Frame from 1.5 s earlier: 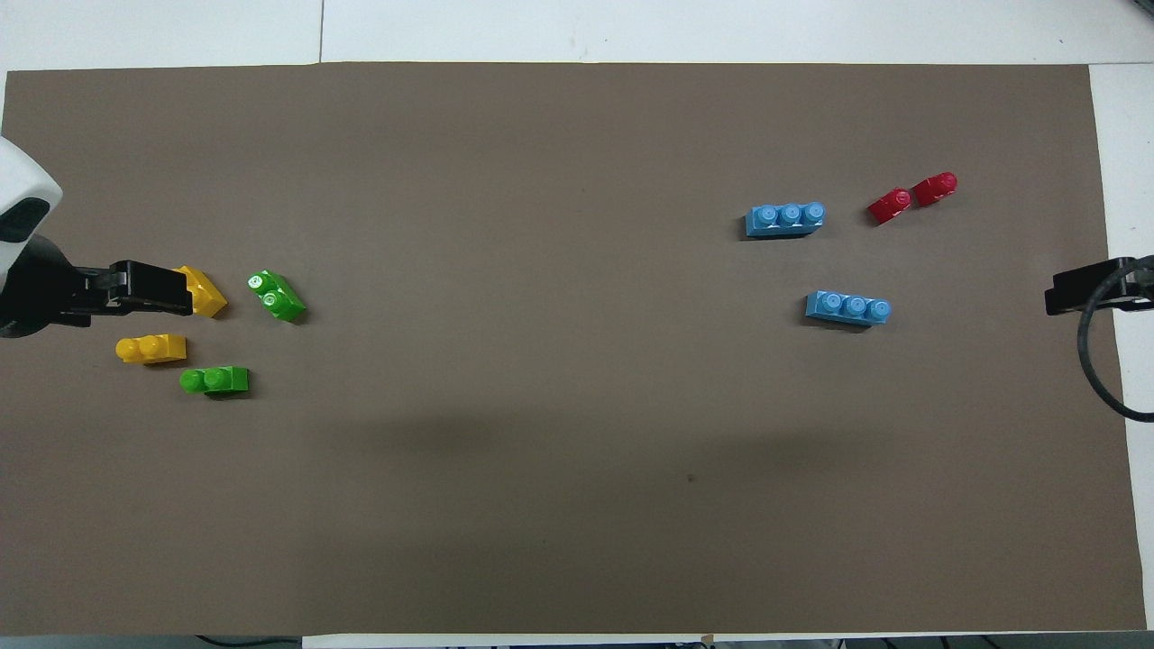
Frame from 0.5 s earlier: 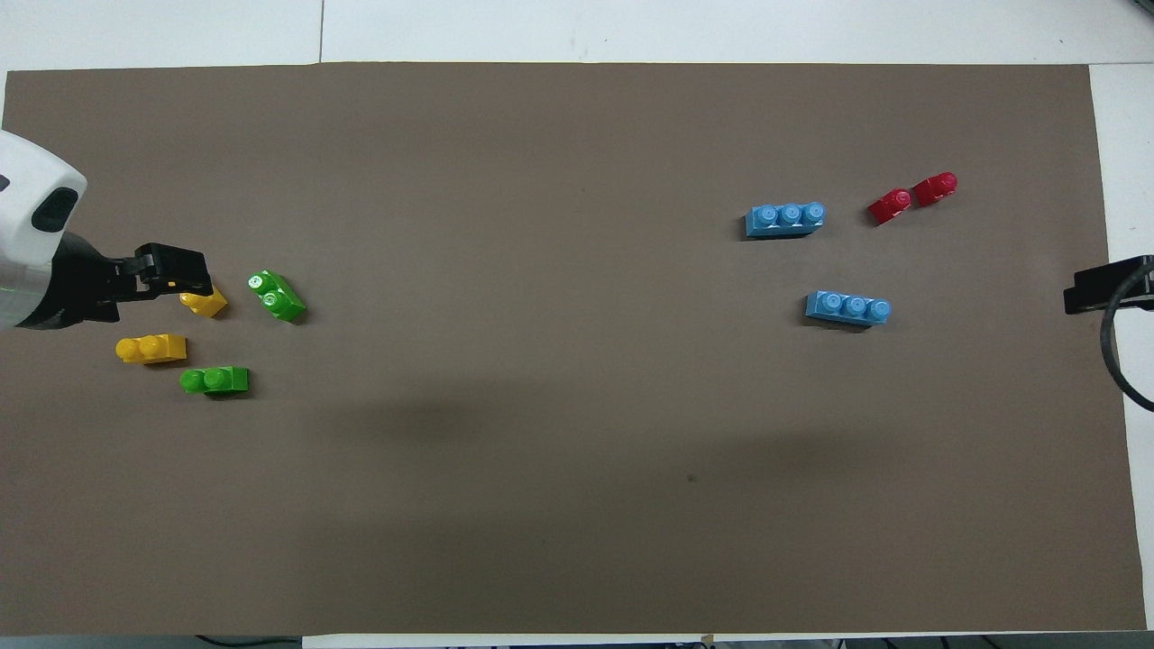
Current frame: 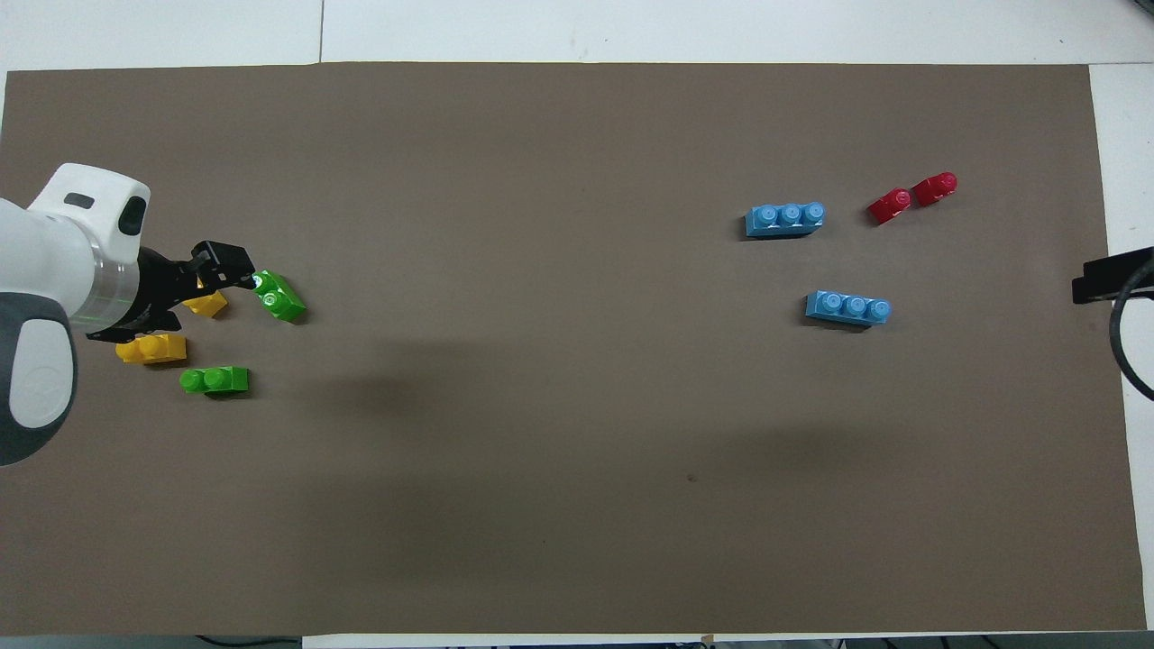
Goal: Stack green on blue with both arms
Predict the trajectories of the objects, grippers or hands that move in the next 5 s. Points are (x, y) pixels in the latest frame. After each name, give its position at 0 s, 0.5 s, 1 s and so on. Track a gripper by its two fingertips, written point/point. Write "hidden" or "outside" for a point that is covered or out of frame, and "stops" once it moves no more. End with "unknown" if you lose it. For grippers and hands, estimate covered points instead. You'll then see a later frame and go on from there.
green brick: (276, 296) (276, 296) (276, 296) (276, 296) (276, 297) (275, 297) (270, 287) (280, 268) (315, 253) (326, 249) (326, 249)
robot's left gripper: (245, 278)/(176, 317) (276, 260)/(222, 303) (283, 258)/(241, 307) (280, 259)/(241, 309) (279, 262)/(244, 306) (274, 276)/(261, 294) (273, 272)/(259, 289) (281, 248)/(266, 269) (309, 235)/(298, 261) (321, 231)/(312, 260) (318, 232)/(309, 261)
robot's right gripper: outside/(1083, 290) (1131, 273)/(1042, 238) (993, 253)/(968, 173) (913, 239)/(905, 165) (864, 268)/(846, 201) (853, 260)/(838, 194) (827, 257)/(812, 195) (814, 253)/(800, 192) (800, 247)/(788, 187) stops

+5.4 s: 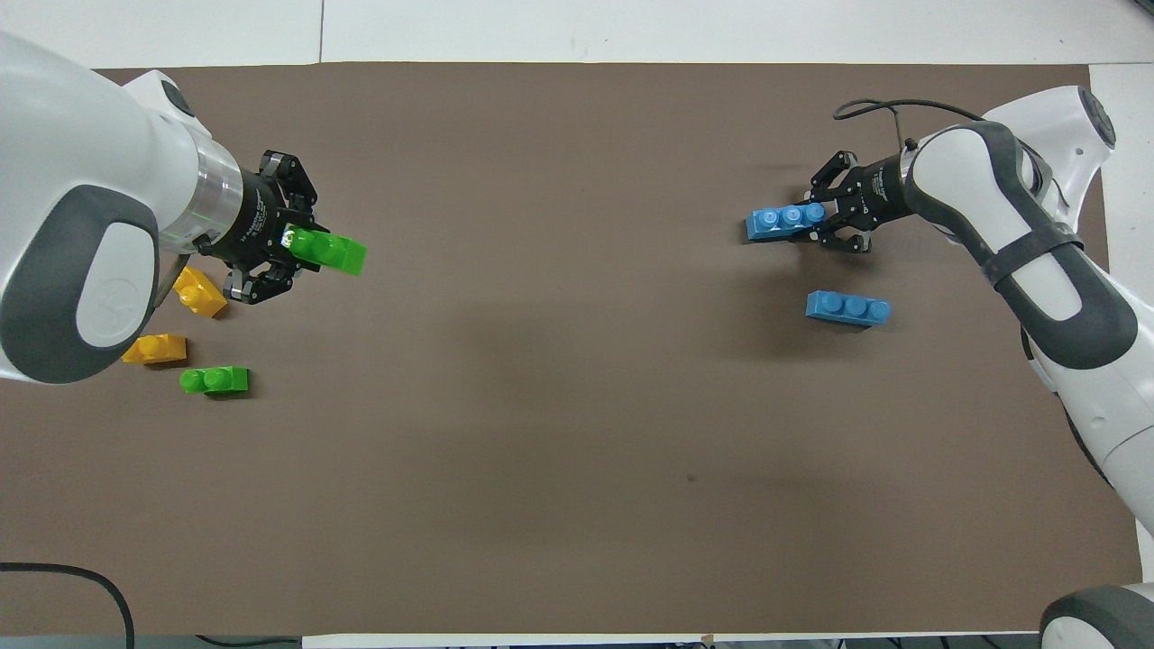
green brick: (326, 249) (326, 245) (339, 259) (366, 263) (411, 263) (465, 270) (494, 267) (512, 274) (515, 275) (520, 277) (523, 281)
blue brick: (786, 222) (746, 190) (587, 189) (506, 255) (527, 280) (528, 285) (537, 290) stops
robot's left gripper: (317, 232)/(309, 262) (315, 232)/(313, 262) (328, 245)/(324, 275) (350, 249)/(349, 279) (397, 252)/(400, 280) (449, 262)/(453, 287) (478, 260)/(482, 284) (495, 266)/(498, 289) (498, 265)/(500, 288) (504, 264)/(506, 288) (506, 273)/(508, 297)
robot's right gripper: (797, 233)/(793, 210) (762, 209)/(760, 186) (598, 210)/(600, 185) (525, 270)/(525, 246) (544, 294)/(544, 271) (543, 299)/(544, 277) (553, 303)/(553, 281) stops

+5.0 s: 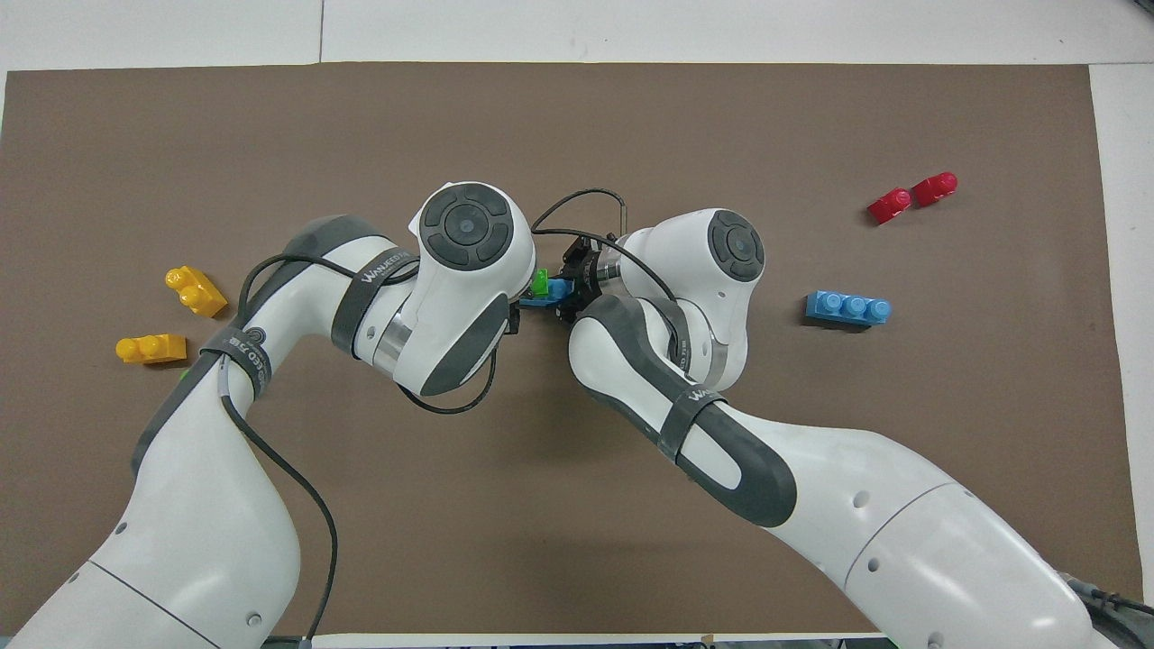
robot's left gripper: (506, 273)/(508, 297) (507, 274)/(509, 297) (509, 275)/(511, 312) (501, 269)/(503, 333) (444, 250)/(448, 322) (309, 220)/(295, 300) (208, 233)/(151, 295) (192, 253)/(112, 287) (194, 270)/(109, 291) (188, 282)/(99, 301) (175, 286)/(82, 305)
robot's right gripper: (553, 305)/(555, 282) (554, 305)/(555, 282) (554, 305)/(555, 282) (559, 309)/(561, 276) (570, 321)/(576, 262) (623, 288)/(632, 229) (710, 251)/(711, 185) (845, 268)/(815, 200) (1000, 283)/(933, 234) (1061, 308)/(969, 288) (988, 314)/(893, 307)

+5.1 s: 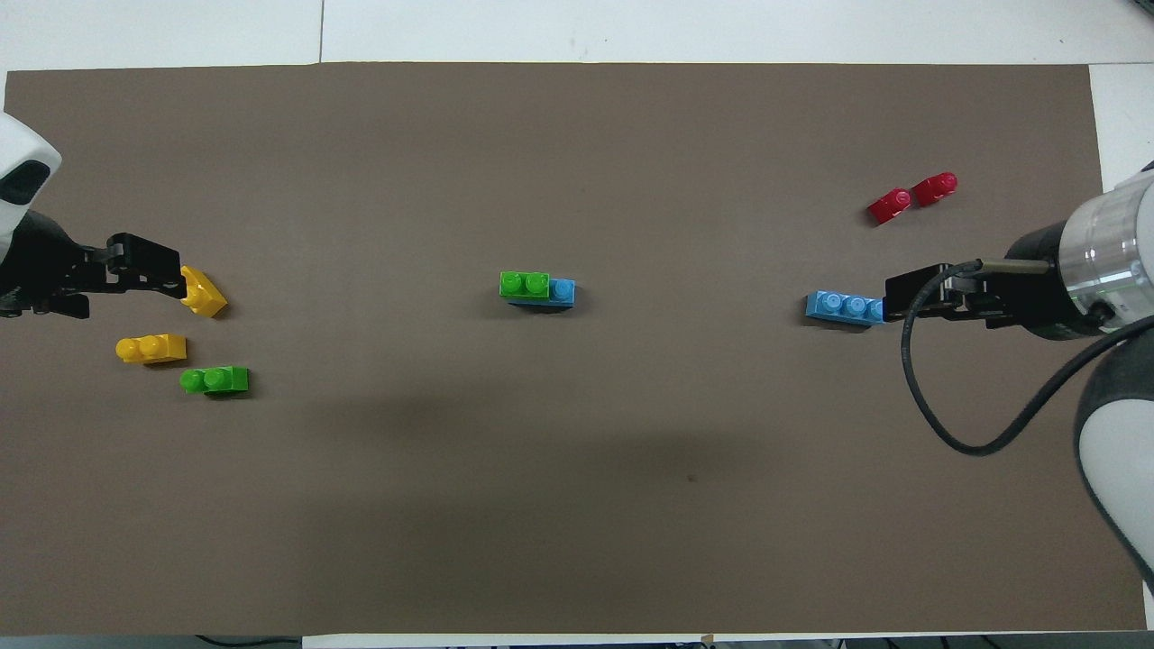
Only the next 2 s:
robot's right gripper: (985, 315)/(889, 309) (1020, 312)/(922, 303) (1075, 299)/(975, 285) (1093, 299)/(992, 282) (1091, 299)/(991, 283)

